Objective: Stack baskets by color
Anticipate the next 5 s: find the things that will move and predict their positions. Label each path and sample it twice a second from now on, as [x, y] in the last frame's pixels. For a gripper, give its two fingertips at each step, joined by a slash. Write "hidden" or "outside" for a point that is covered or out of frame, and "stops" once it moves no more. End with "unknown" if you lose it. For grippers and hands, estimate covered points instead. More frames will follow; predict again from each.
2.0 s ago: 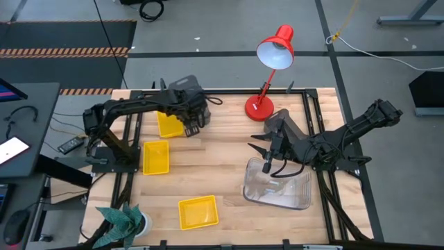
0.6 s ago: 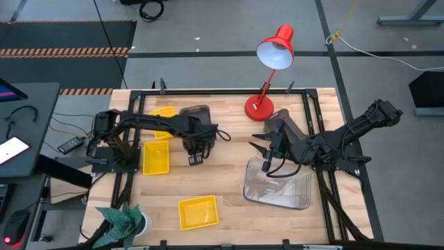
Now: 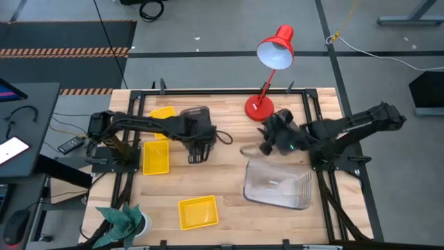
gray plastic basket: [287, 132] [287, 132] [287, 132] [287, 132] [277, 131] [267, 131] [257, 130] [243, 128] [238, 128] stops
robot's left gripper: [200, 141]/[201, 149] [203, 143]/[203, 151] [199, 148]/[199, 157] [196, 153]/[196, 162] [194, 155]/[193, 163] [204, 151]/[202, 160] [203, 153]/[202, 161] [203, 157]/[201, 166] [209, 158]/[208, 167] [229, 149]/[230, 157] [240, 141]/[242, 148]
robot's right gripper: [257, 129]/[261, 124] [267, 132]/[270, 128] [267, 130]/[271, 125] [266, 130]/[270, 126] [263, 131]/[265, 129] [248, 124]/[248, 124] [239, 124]/[239, 124] [228, 120]/[228, 119] [225, 121]/[229, 118] [250, 121]/[254, 116] [258, 117]/[262, 112]

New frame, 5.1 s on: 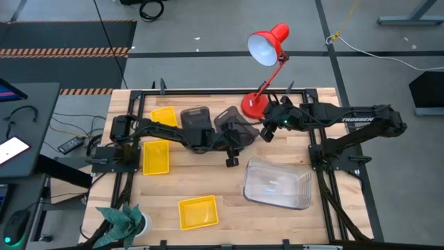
gray plastic basket: [198, 128] [198, 128] [193, 129] [189, 131] [188, 131] [188, 131] [188, 131] [189, 132] [192, 137] [194, 141] [195, 140]
gray plastic basket: [236, 128] [236, 128] [230, 125] [228, 124] [221, 117] [200, 114] [188, 119] [188, 127] [192, 136] [194, 140] [195, 140]
robot's left gripper: [242, 142]/[243, 149] [242, 145]/[243, 153] [234, 149]/[234, 151] [233, 147]/[233, 147] [228, 143]/[228, 143] [202, 140]/[202, 140] [188, 146]/[188, 146] [184, 154]/[184, 154] [193, 161]/[192, 163] [192, 156]/[188, 166] [187, 147]/[183, 155]
robot's right gripper: [258, 119]/[262, 113] [256, 132]/[260, 126] [256, 142]/[260, 137] [257, 145]/[260, 139] stops

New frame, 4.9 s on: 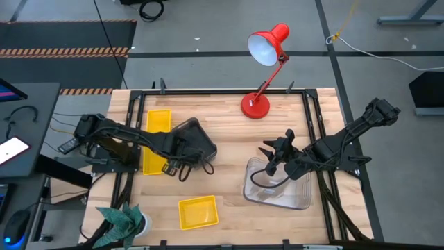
gray plastic basket: [194, 141] [200, 138] [205, 134] [210, 129] [216, 124] stops
gray plastic basket: [194, 140] [200, 138] [205, 133] [210, 128] [216, 124] stops
robot's left gripper: [185, 150]/[181, 159] [196, 146]/[192, 153] [199, 140]/[195, 143] [204, 131]/[200, 134] [207, 123]/[203, 132] [186, 148]/[184, 157] [165, 160]/[166, 168] [160, 164]/[161, 172] [159, 170]/[160, 178] [160, 172]/[160, 177] [159, 176]/[159, 177]
robot's right gripper: [259, 148]/[263, 142] [257, 147]/[261, 141] [257, 147]/[261, 141] [257, 147]/[261, 141] [257, 147]/[261, 141] [258, 145]/[262, 139] [256, 140]/[260, 134] [253, 140]/[257, 134] stops

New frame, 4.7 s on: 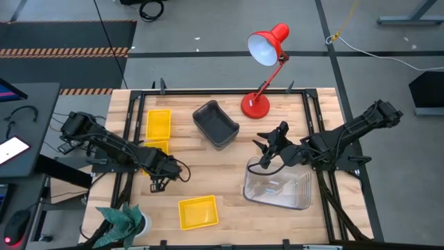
yellow plastic basket: [158, 124] [158, 124] [158, 124] [158, 124] [162, 129] [165, 133] [172, 139] [177, 140] stops
yellow plastic basket: [155, 158] [156, 146] [156, 134] [156, 122] [160, 127] [164, 133] [171, 139] [177, 140] stops
robot's left gripper: [160, 174]/[160, 175] [160, 173]/[160, 173] [162, 151]/[162, 152] [161, 137]/[161, 137] [163, 139]/[163, 140] [170, 147]/[170, 148] [177, 154]/[177, 155] [184, 148]/[185, 156] [187, 192]/[182, 198] [189, 203]/[184, 207] [185, 206]/[179, 208]

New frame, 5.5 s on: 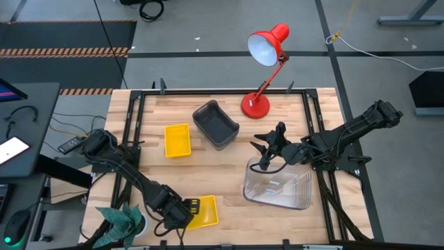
yellow plastic basket: [198, 212] [196, 197] [194, 181] [187, 158] [178, 142] [175, 138] stops
robot's left gripper: [188, 210]/[178, 209] [183, 204]/[179, 204] [181, 186]/[180, 186] [169, 165]/[169, 165] [164, 156]/[163, 156] [167, 149]/[167, 150] [171, 147]/[172, 154] [183, 144]/[183, 151] [189, 146]/[189, 150] [191, 145]/[191, 147] [182, 140]/[182, 140]
robot's right gripper: [250, 142]/[254, 136] [250, 142]/[254, 136] [250, 142]/[254, 136] [251, 142]/[254, 136] [250, 142]/[254, 136] [250, 142]/[254, 136] [250, 142]/[254, 136] [252, 143]/[256, 137] [260, 142]/[262, 138] [267, 139]/[268, 137] [272, 131]/[272, 131]

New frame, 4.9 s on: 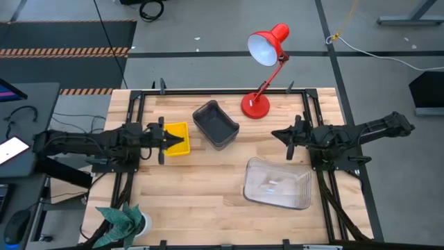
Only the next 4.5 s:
robot's left gripper: [184, 140]/[184, 140] [176, 139]/[176, 140] [170, 138]/[170, 138] [173, 142]/[173, 142] stops
robot's right gripper: [271, 133]/[271, 133] [276, 131]/[276, 131] [279, 130]/[279, 130] [278, 134]/[278, 134] [279, 130]/[279, 130] stops

